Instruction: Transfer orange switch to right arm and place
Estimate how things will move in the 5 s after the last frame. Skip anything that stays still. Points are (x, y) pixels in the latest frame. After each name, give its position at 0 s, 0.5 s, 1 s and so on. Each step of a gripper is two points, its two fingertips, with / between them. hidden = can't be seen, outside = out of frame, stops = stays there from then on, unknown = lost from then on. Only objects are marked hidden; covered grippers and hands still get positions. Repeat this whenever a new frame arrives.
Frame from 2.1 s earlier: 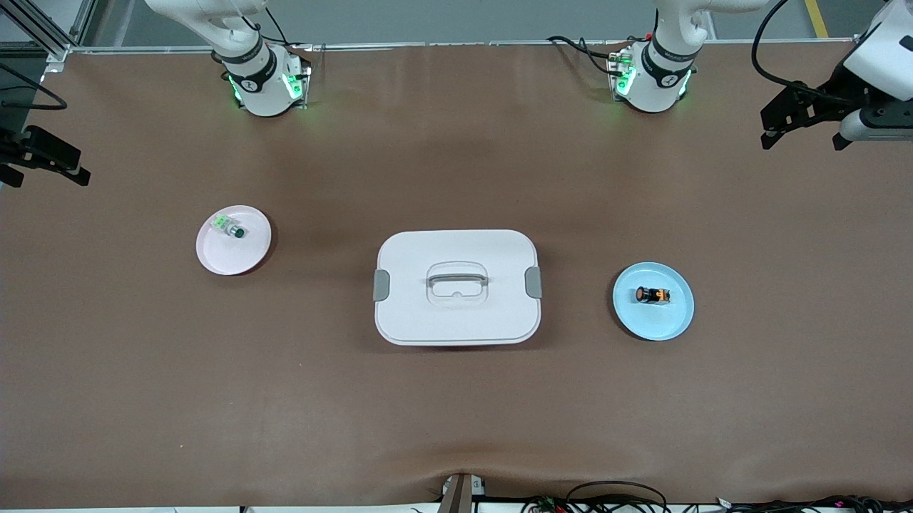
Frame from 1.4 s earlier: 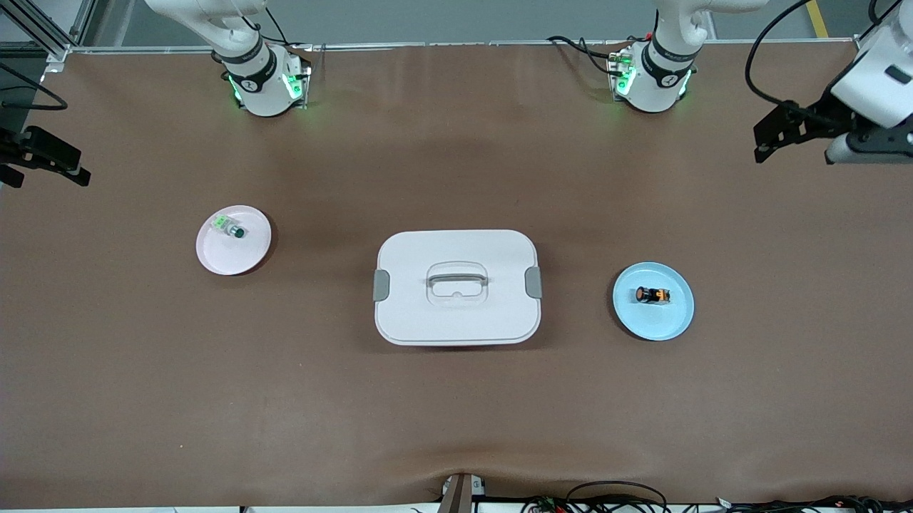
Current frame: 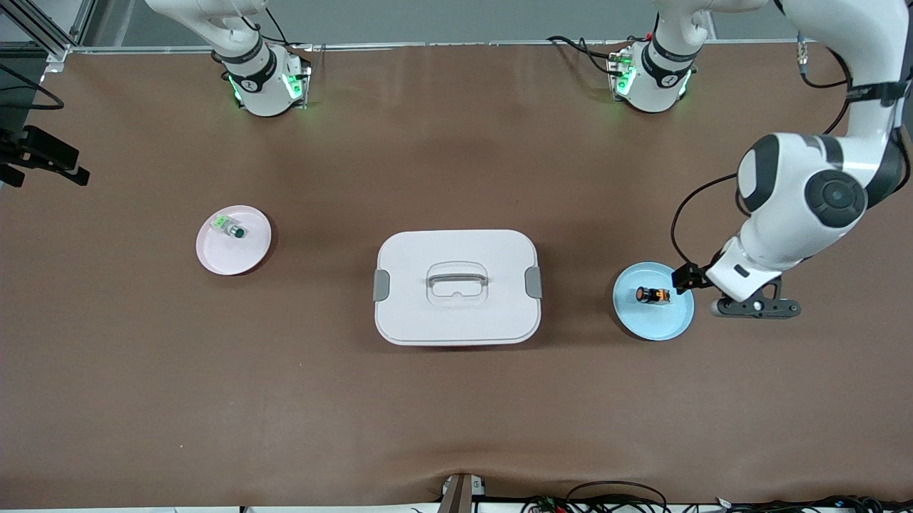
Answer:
orange and black switch: (653, 295) (653, 295) (653, 295) (653, 295) (653, 295) (653, 295) (650, 296) (633, 289) (585, 271) (505, 254) (433, 241)
robot's left gripper: (680, 291)/(726, 292) (662, 294)/(704, 295) (649, 296)/(687, 297) (637, 293)/(675, 294) (635, 294)/(672, 295) (635, 296)/(668, 297) (639, 303)/(667, 304) (626, 298)/(655, 299) (573, 283)/(602, 277) (492, 265)/(518, 250) (417, 252)/(438, 229)

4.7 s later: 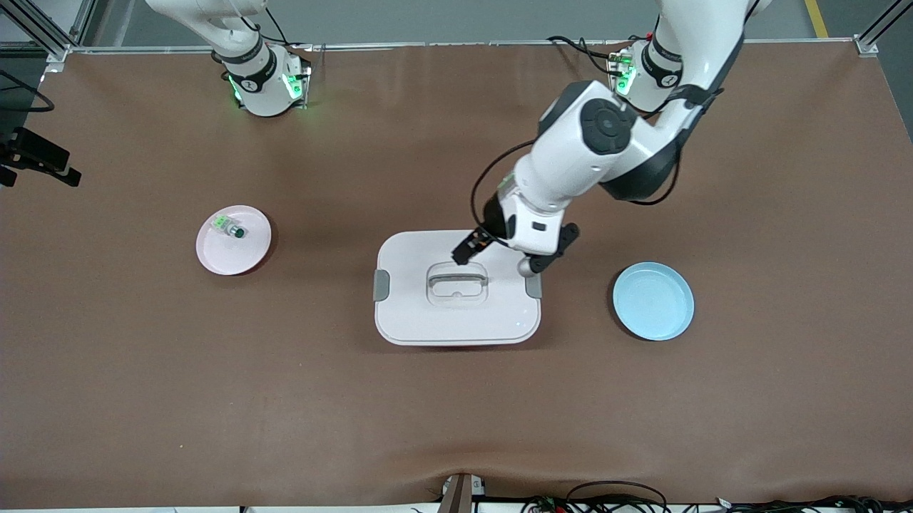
orange and black switch: (471, 247) (405, 237) (367, 218) (363, 216) (367, 218) (369, 221) (369, 225) (369, 228) (369, 238) (367, 245) (347, 248)
robot's left gripper: (455, 259)/(478, 240) (395, 247)/(413, 223) (357, 237)/(370, 208) (356, 241)/(362, 209) (358, 245)/(364, 213) (359, 247)/(364, 215) (360, 249)/(365, 217) (362, 251)/(367, 219) (363, 252)/(367, 220) (376, 267)/(383, 224) (450, 305)/(461, 261)
robot's right gripper: (16, 181)/(76, 180) (49, 184)/(98, 178) (146, 187)/(171, 178) (230, 182)/(258, 168) (302, 205)/(335, 192) (330, 232)/(363, 223) (347, 241)/(381, 232) (366, 242)/(383, 238) (368, 243)/(383, 240) (371, 247)/(386, 243) (342, 252)/(360, 243)

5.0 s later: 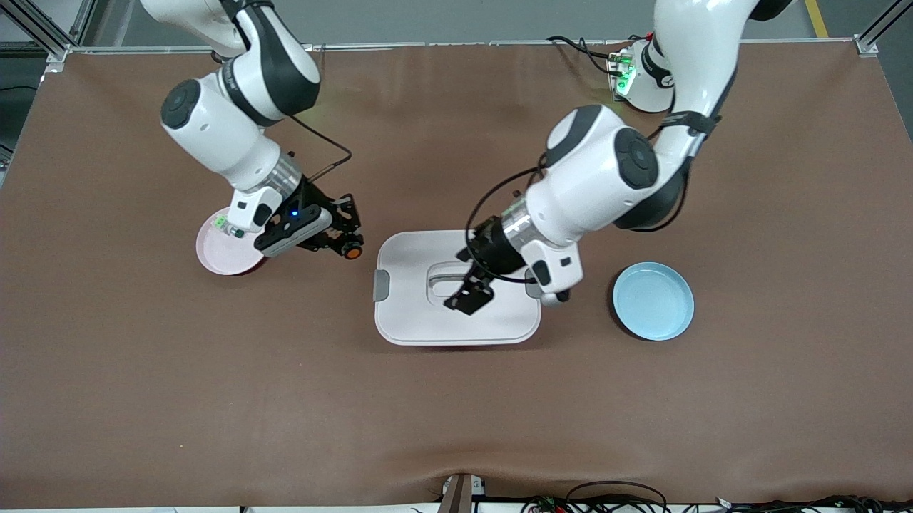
orange and black switch: (347, 248) (277, 256) (242, 255) (237, 253) stops
robot's left gripper: (450, 305)/(461, 261) (532, 332)/(558, 298) (641, 345)/(682, 326) (729, 327)/(783, 318) (754, 265)/(817, 262) (756, 211)/(818, 209) (751, 189)/(811, 187) (749, 179)/(811, 178) stops
robot's right gripper: (342, 252)/(360, 243) (269, 268)/(281, 252) (240, 266)/(247, 249) (227, 259)/(233, 244) (226, 255)/(234, 241) (225, 261)/(233, 248) (228, 264)/(236, 250) (225, 270)/(241, 239) (202, 265)/(216, 228) (163, 254)/(182, 213) (129, 229)/(162, 196)

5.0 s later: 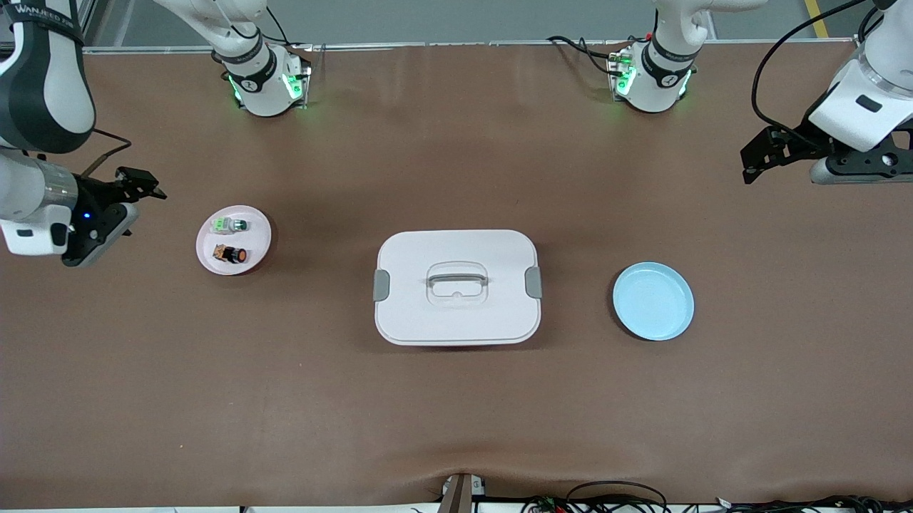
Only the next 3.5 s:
robot's right gripper: (129, 229)/(162, 196) (106, 215)/(151, 197) (67, 201)/(119, 195) (12, 194)/(68, 202) (13, 193)/(69, 201) (11, 191)/(70, 191) stops

